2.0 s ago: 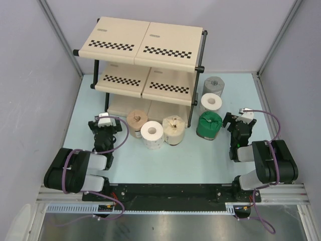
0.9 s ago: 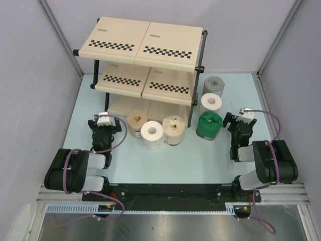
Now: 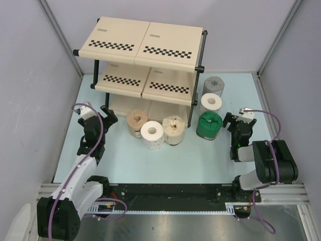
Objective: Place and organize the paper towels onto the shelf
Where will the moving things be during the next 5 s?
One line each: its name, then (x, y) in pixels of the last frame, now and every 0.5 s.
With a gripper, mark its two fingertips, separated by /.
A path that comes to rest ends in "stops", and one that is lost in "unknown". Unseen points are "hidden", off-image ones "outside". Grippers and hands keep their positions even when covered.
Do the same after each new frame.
brown-wrapped paper roll: (137, 124) (137, 124) (137, 124) (137, 124) (137, 124) (138, 124) (138, 124) (137, 124) (136, 123) (130, 103) (125, 81)
robot's left gripper: (97, 119)/(111, 111) (98, 122)/(113, 114) (103, 120)/(117, 113) (115, 121)/(130, 117) (119, 120)/(134, 116) (121, 120)/(135, 116) (123, 122)/(138, 119) (129, 123)/(137, 121) (128, 123)/(134, 122) (116, 101)/(122, 100) (113, 81)/(119, 79)
robot's right gripper: (227, 116)/(243, 120) (233, 103)/(250, 110) (244, 114)/(258, 125) (238, 119)/(251, 130) (235, 120)/(249, 131) (233, 123)/(246, 133) (230, 125)/(243, 135) (229, 125)/(242, 134) (228, 124)/(241, 134) stops

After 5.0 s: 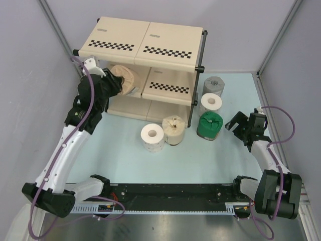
brown-wrapped paper roll: (125, 80) (128, 76) (130, 75) (129, 74) (130, 71) stops
white dotted paper roll: (153, 138) (153, 138) (153, 138) (153, 138) (153, 138) (153, 138) (153, 138) (153, 138) (151, 136) (141, 114) (147, 109)
robot's left gripper: (114, 81)/(120, 78) (117, 76)/(123, 73) (115, 78)/(127, 72) (114, 77)/(128, 70) (110, 84)/(125, 77) (136, 135)/(150, 132) (137, 137)/(151, 134) (139, 134)/(150, 132) (140, 131)/(146, 130) (128, 113)/(134, 110) (138, 107)/(143, 103)

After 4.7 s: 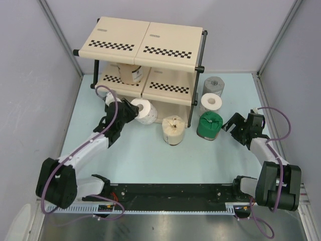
white dotted paper roll: (144, 111) (150, 107) (154, 104) (160, 100) stops
robot's left gripper: (132, 111)/(137, 107) (141, 104)/(145, 101) (143, 104)/(147, 100) (142, 104)/(149, 97) (138, 106)/(146, 98) (131, 113)/(141, 106) (132, 120)/(143, 115) (133, 121)/(144, 116) (132, 121)/(144, 116) (130, 121)/(141, 115) (129, 120)/(140, 115)
robot's right gripper: (223, 127)/(234, 136) (223, 127)/(234, 136) (223, 127)/(234, 136) (222, 127)/(234, 136) (222, 127)/(234, 137) (227, 114)/(239, 124) (218, 99)/(230, 108) (214, 102)/(226, 110) (214, 102)/(222, 108) (228, 94)/(234, 99) (226, 92)/(237, 100)

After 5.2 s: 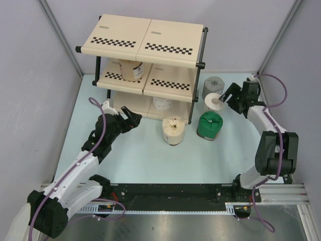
white dotted paper roll: (214, 105) (213, 105) (214, 105) (219, 100) (200, 116) (165, 147) (151, 151) stops
robot's left gripper: (129, 121)/(140, 115) (129, 121)/(140, 116) (129, 122)/(140, 117) (128, 123)/(140, 117) (126, 123)/(137, 118) (121, 125)/(133, 120) (116, 130)/(129, 124) (122, 134)/(135, 130) (130, 148)/(144, 148) (130, 148)/(145, 147) (132, 146)/(146, 145)
robot's right gripper: (221, 98)/(231, 106) (216, 102)/(226, 109) (218, 103)/(223, 106) (230, 93)/(235, 96) (208, 112)/(215, 113) (167, 144)/(174, 142) (149, 147)/(158, 144) (171, 126)/(185, 122) (202, 131)/(217, 129) (204, 133)/(219, 131) (205, 134)/(220, 133)

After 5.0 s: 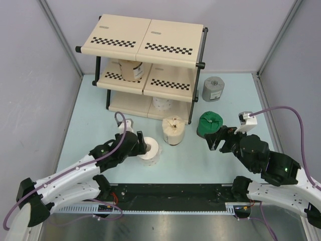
white dotted paper roll: (149, 151) (149, 150) (147, 144) (142, 120) (141, 110) (141, 104) (138, 99) (138, 95) (139, 92) (140, 91) (143, 88)
robot's left gripper: (132, 146)/(146, 145) (139, 146)/(145, 145) (138, 138)/(144, 138) (130, 118)/(136, 115) (128, 111)/(133, 108) (131, 102)/(136, 99) (128, 98)/(132, 94) (128, 94)/(131, 91) (128, 94)/(131, 90) (127, 98)/(133, 89) (128, 99)/(134, 90)
robot's right gripper: (205, 134)/(220, 133) (207, 136)/(223, 135) (207, 136)/(222, 136) (208, 137)/(224, 137) (211, 138)/(226, 138) (211, 140)/(226, 140) (210, 141)/(226, 141) (208, 142)/(224, 142) stops

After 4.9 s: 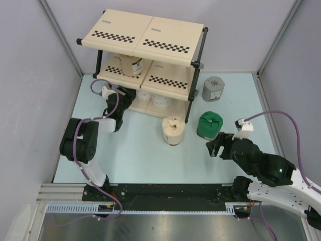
robot's left gripper: (128, 98)/(134, 89) (128, 102)/(135, 93) (154, 110)/(159, 103) (166, 103)/(170, 97) (167, 105)/(171, 98) (165, 102)/(168, 95) (162, 99)/(165, 92) (161, 103)/(164, 95) (158, 110)/(162, 103) (157, 118)/(163, 112) (155, 120)/(167, 117)

